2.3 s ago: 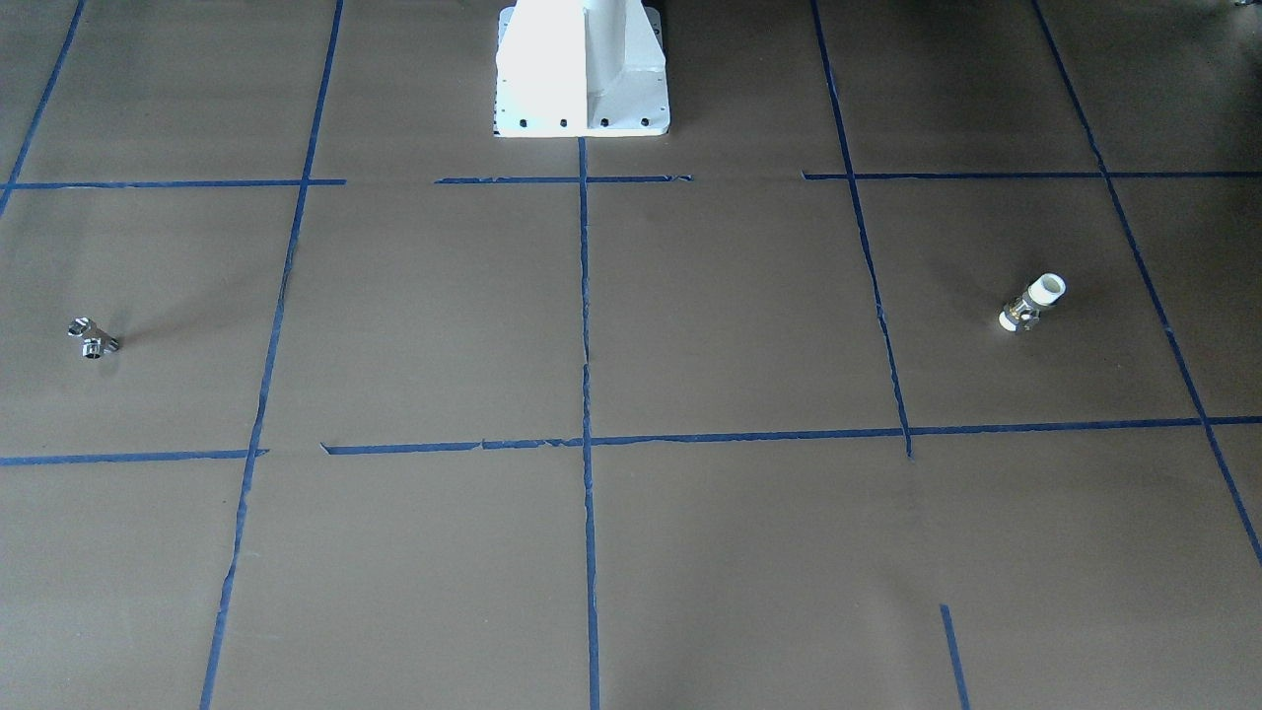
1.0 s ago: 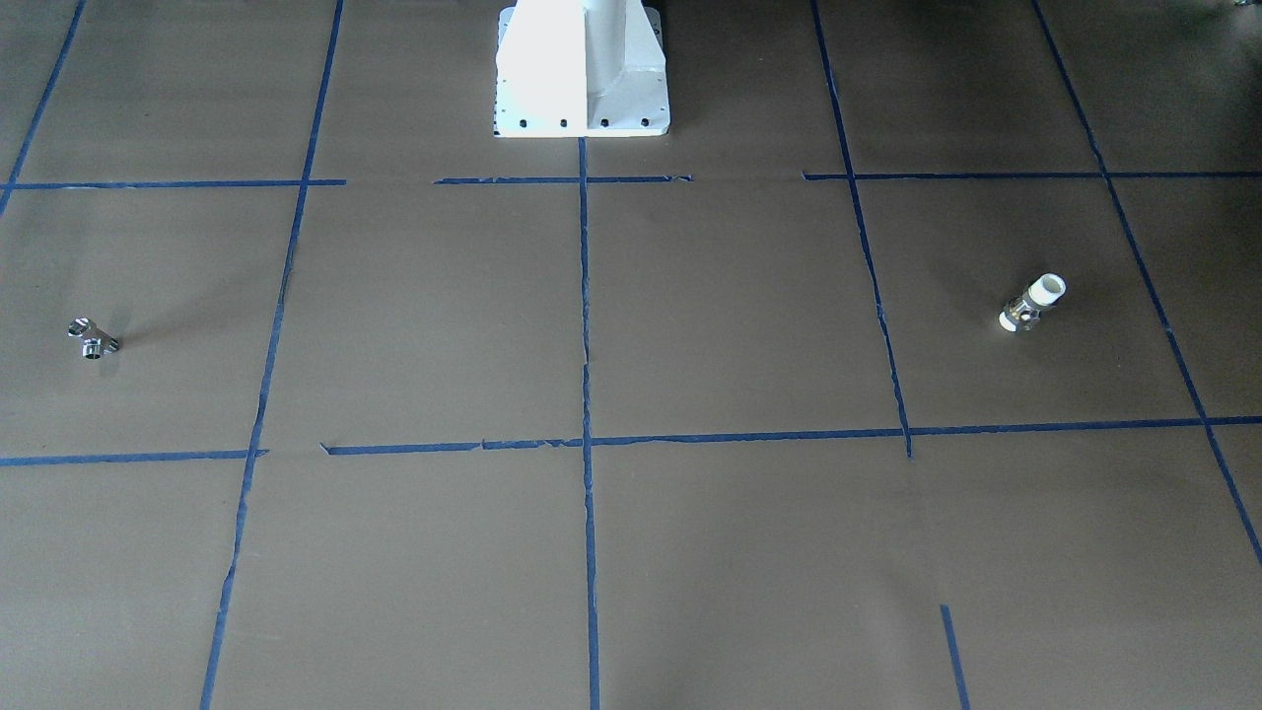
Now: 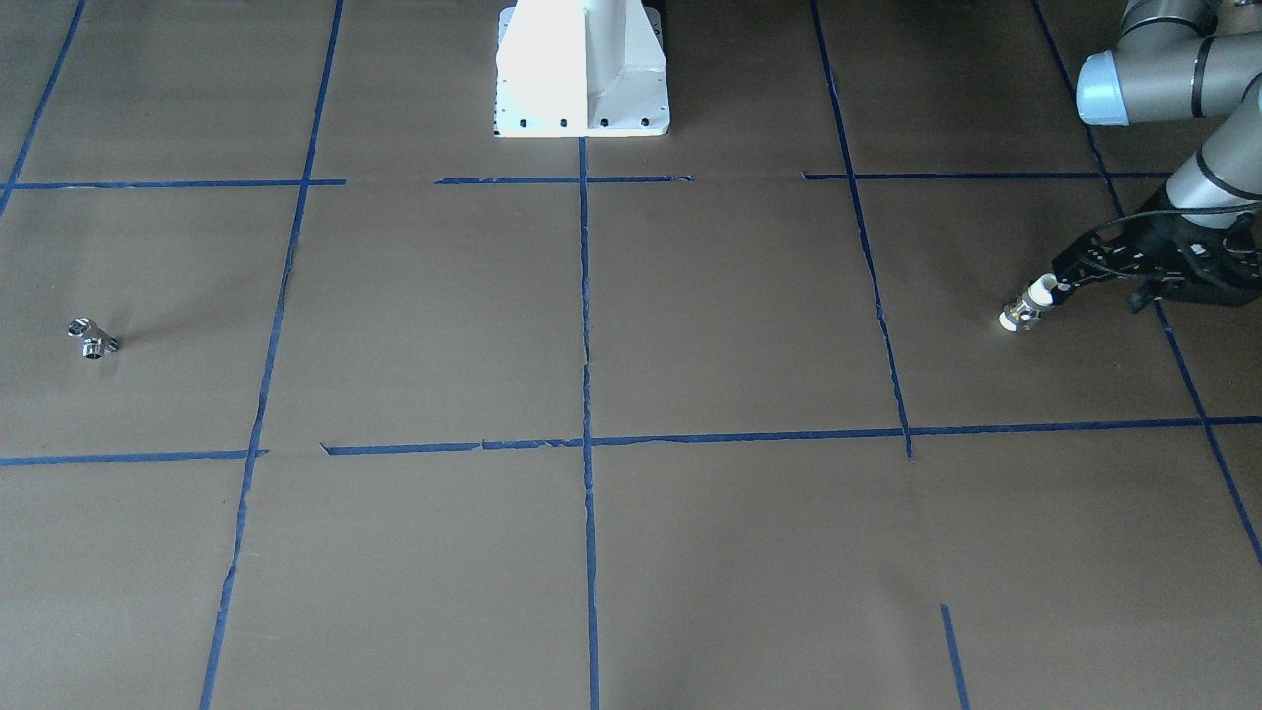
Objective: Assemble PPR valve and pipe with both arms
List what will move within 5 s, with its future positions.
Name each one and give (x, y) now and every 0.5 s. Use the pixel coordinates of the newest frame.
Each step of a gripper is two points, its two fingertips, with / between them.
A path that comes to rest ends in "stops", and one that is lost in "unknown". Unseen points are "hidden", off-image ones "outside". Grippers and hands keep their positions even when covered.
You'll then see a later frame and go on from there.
white PPR valve with metal body: (1031, 302) (1031, 302) (1031, 302) (1031, 302) (1022, 302) (965, 300) (813, 293) (661, 286) (598, 292) (582, 299) (586, 304)
robot's left gripper: (1129, 308)/(1058, 301) (1085, 305)/(1018, 298) (1079, 301)/(1013, 294) (1063, 305)/(1017, 301) (1053, 307)/(1020, 304) (1016, 305)/(981, 303) (847, 288)/(812, 290) (681, 278)/(646, 284) (601, 289)/(566, 295) (600, 297)/(566, 303) (606, 302)/(571, 308)

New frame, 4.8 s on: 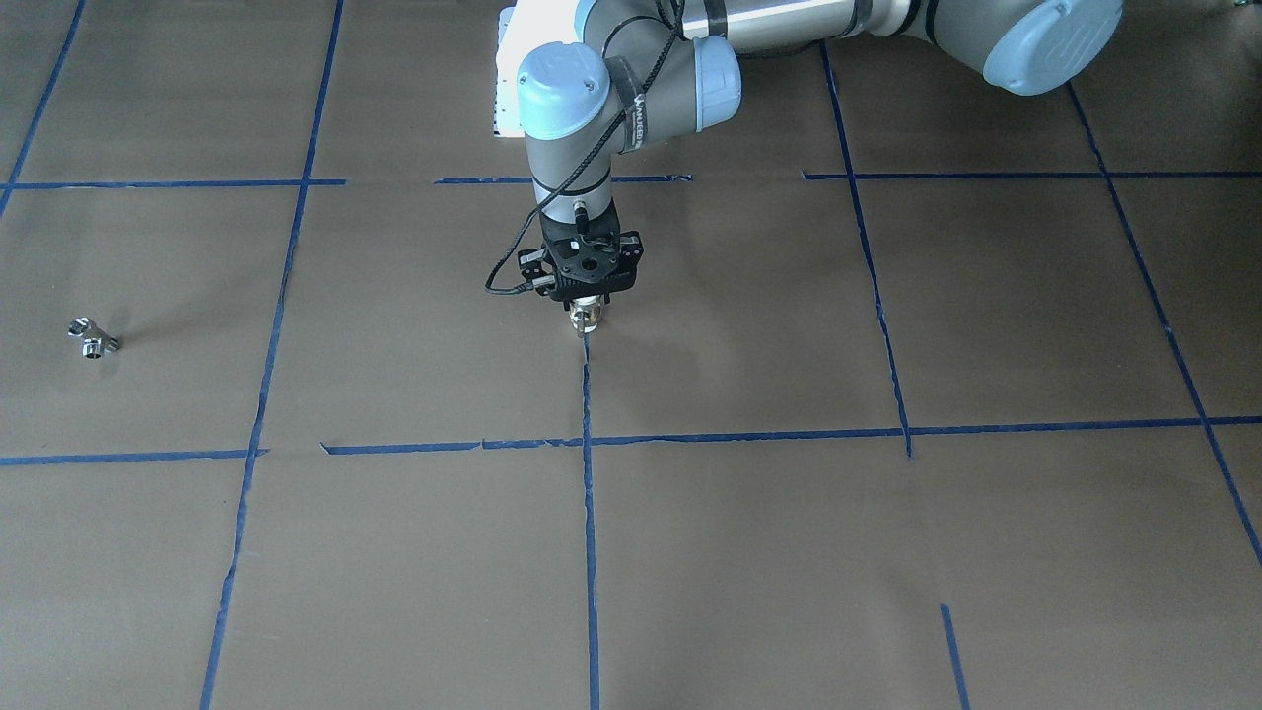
robot's left gripper: (603, 300)/(569, 306) (620, 299)/(557, 310) (633, 274)/(561, 279) (783, 275)/(708, 268) (1071, 302)/(987, 286) outside/(1219, 247) outside stops
robot's right gripper: outside outside outside outside outside outside outside outside (60, 301)/outside (104, 318)/(27, 339) (118, 318)/(43, 340)

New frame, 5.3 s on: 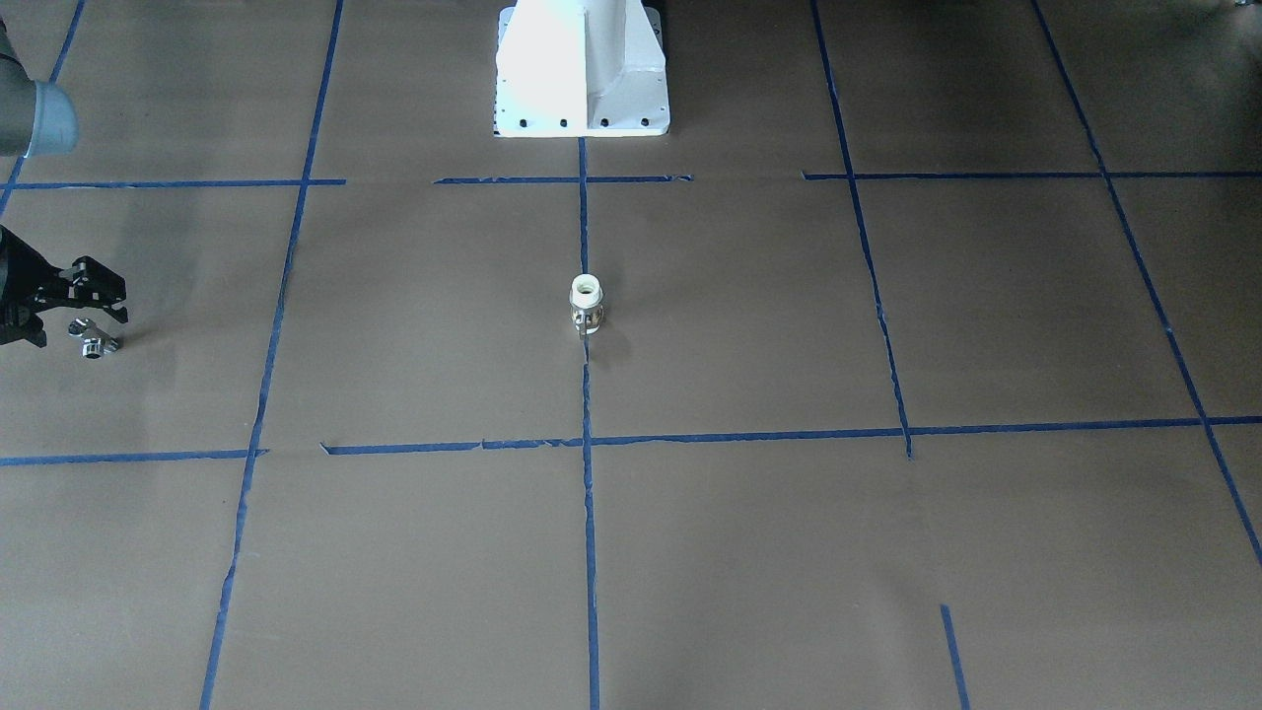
chrome pipe fitting: (93, 337) (93, 337) (149, 342) (205, 346) (294, 333) (449, 283) (528, 257) (561, 254) (578, 272) stops
robot's right gripper: (124, 318)/(50, 341) (113, 331)/(78, 342) (96, 329)/(72, 335) (154, 343)/(130, 346) (327, 334)/(304, 333) (484, 284)/(462, 278) (547, 247)/(527, 240) (576, 260)/(558, 250) (590, 275)/(572, 264) stops

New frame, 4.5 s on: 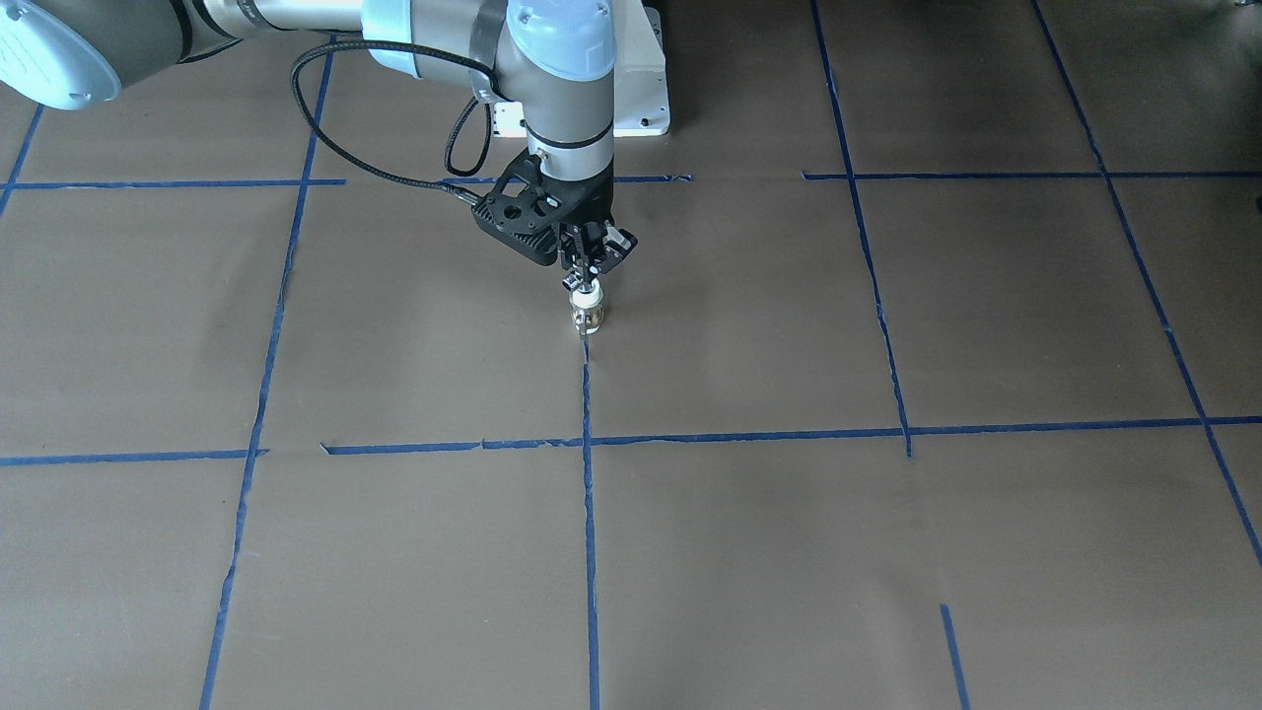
robot's right gripper: (590, 274)/(573, 264) (589, 274)/(571, 263) (592, 275)/(574, 265) (591, 279)/(573, 268) (598, 284)/(565, 264) (613, 284)/(548, 253) (557, 312)/(483, 282) (334, 366)/(239, 343) outside outside outside

